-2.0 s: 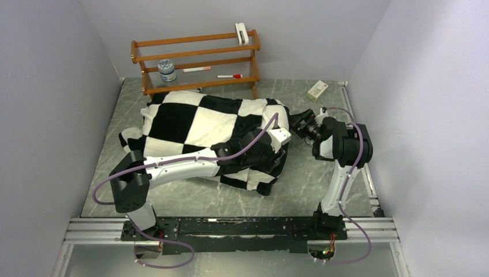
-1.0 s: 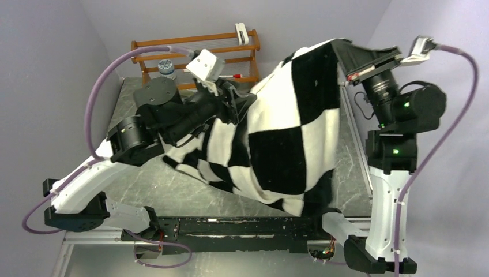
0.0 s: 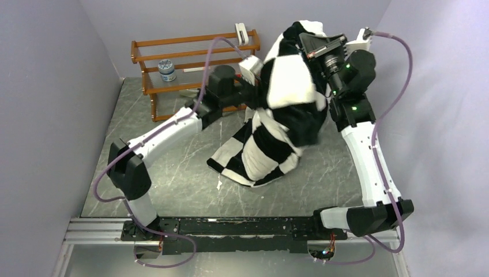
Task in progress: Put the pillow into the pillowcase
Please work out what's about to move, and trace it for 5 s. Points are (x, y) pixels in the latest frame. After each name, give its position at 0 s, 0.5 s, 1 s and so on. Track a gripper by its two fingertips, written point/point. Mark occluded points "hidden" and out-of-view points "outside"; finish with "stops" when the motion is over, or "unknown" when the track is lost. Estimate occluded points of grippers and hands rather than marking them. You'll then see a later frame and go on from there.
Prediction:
pillow in black and white checkered pillowcase: (275, 110) (252, 98) (248, 97) (243, 97) (242, 91) (245, 76) (255, 82) (215, 82) (153, 107) (234, 157) (241, 166)
robot's left gripper: (273, 98)/(273, 98) (206, 68)/(220, 75) (178, 67)/(197, 88) (208, 94)/(216, 119) (233, 96)/(238, 110) outside outside outside (164, 9)/(164, 9) (281, 149)/(290, 161) (242, 127)/(260, 135)
robot's right gripper: (301, 35)/(301, 35) (274, 25)/(274, 25) (253, 23)/(253, 23) (251, 21)/(251, 21) (252, 22)/(252, 22) outside outside outside (251, 21)/(251, 21) (304, 92)/(313, 99) (309, 92)/(320, 101)

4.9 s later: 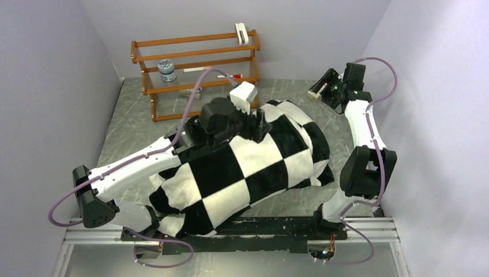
pillow in black and white checkered pillowcase: (241, 167) (239, 163) (231, 150) (225, 140) stops
robot's left gripper: (252, 118)/(270, 127) (224, 150)/(224, 150) (205, 95)/(205, 95) (209, 97)/(222, 103) (236, 118)/(246, 123) (240, 126)/(249, 130) (238, 134)/(248, 138) (239, 136)/(248, 139) (251, 129)/(263, 134) (255, 132)/(266, 137) (272, 126)/(272, 126)
robot's right gripper: (310, 90)/(321, 99) (294, 113)/(305, 119) (267, 133)/(274, 135) (265, 127)/(272, 129) (275, 128)/(278, 129) (280, 131)/(283, 132) (272, 128)/(272, 128) (250, 123)/(250, 123) (267, 129)/(267, 129) (274, 133)/(274, 133) (264, 124)/(264, 124)

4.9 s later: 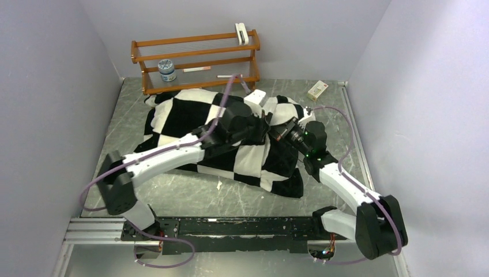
robot's left gripper: (271, 128)/(271, 128) (277, 126)/(277, 126) (274, 129)/(274, 129) (278, 133)/(278, 133) (272, 131)/(272, 131) (263, 123)/(263, 123) (259, 125)/(259, 125) (250, 138)/(250, 138) (245, 135)/(245, 135) (245, 135)/(245, 135) (261, 124)/(261, 124)
robot's right gripper: (266, 128)/(266, 128) (254, 112)/(254, 112) (254, 120)/(255, 121) (280, 127)/(286, 131) (278, 130)/(283, 133) (270, 138)/(276, 140) (279, 136)/(279, 136) (248, 116)/(248, 116) (223, 110)/(223, 110) (256, 133)/(256, 133) (241, 123)/(241, 123)

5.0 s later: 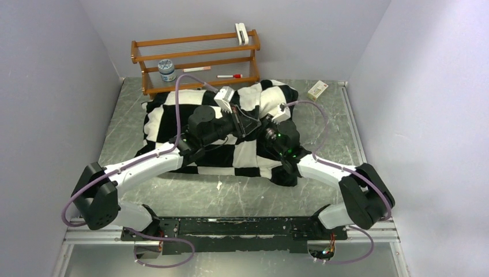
robot's left gripper: (261, 123)/(261, 123) (269, 125)/(269, 125) (267, 121)/(267, 121) (269, 120)/(269, 120) (274, 122)/(280, 123) (259, 111)/(269, 113) (203, 106)/(217, 106) (174, 126)/(184, 122) (171, 112)/(184, 105) (138, 142)/(149, 128) (130, 178)/(137, 162)
robot's right gripper: (242, 124)/(242, 124) (250, 133)/(251, 134) (273, 118)/(275, 119) (262, 115)/(262, 115) (270, 113)/(271, 114) (277, 117)/(283, 120) (262, 147)/(266, 148) (265, 160)/(271, 162) (285, 168)/(292, 175) (288, 177)/(295, 187) (287, 174)/(291, 180)

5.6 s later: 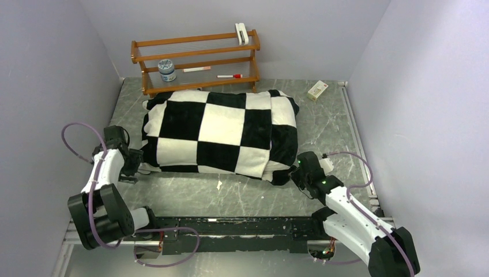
pillow in black and white checkered pillowcase: (219, 134) (220, 129) (221, 124) (222, 119) (219, 163) (222, 165) (222, 161) (220, 166) stops
robot's left gripper: (136, 180)/(141, 163) (138, 177)/(138, 159) (140, 165)/(140, 165) (122, 136)/(122, 136) (90, 87)/(90, 87) (146, 112)/(146, 112) (150, 98)/(152, 94) (142, 101)/(154, 86) (161, 153)/(172, 139) (158, 107)/(175, 95) (167, 103)/(189, 106)
robot's right gripper: (291, 174)/(291, 174) (289, 173)/(289, 173) (290, 170)/(290, 170) (316, 142)/(316, 142) (352, 91)/(352, 91) (302, 109)/(302, 109) (301, 96)/(303, 96) (264, 104)/(279, 109) (254, 144)/(267, 147) (258, 126)/(279, 128) (281, 114)/(303, 117)

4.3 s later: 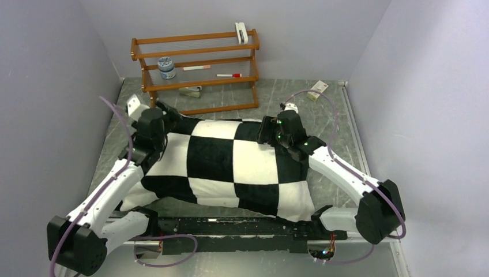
pillow in black and white checkered pillowcase: (220, 166) (220, 166) (220, 165) (220, 165) (223, 158) (227, 152) stops
robot's left gripper: (161, 122)/(175, 109) (166, 102)/(187, 101) (163, 112)/(184, 116) (156, 139)/(175, 137) (171, 125)/(171, 125) (179, 122)/(185, 120) (156, 89)/(180, 85) (165, 100)/(187, 102) (166, 106)/(188, 109) (167, 109)/(189, 112) (168, 113)/(190, 115)
robot's right gripper: (257, 135)/(275, 137) (273, 117)/(295, 119) (286, 118)/(308, 123) (279, 143)/(298, 147) (290, 121)/(290, 121) (299, 118)/(302, 119) (296, 102)/(317, 111) (304, 102)/(327, 109) (308, 104)/(330, 111) (311, 106)/(333, 115) (311, 109)/(332, 118)

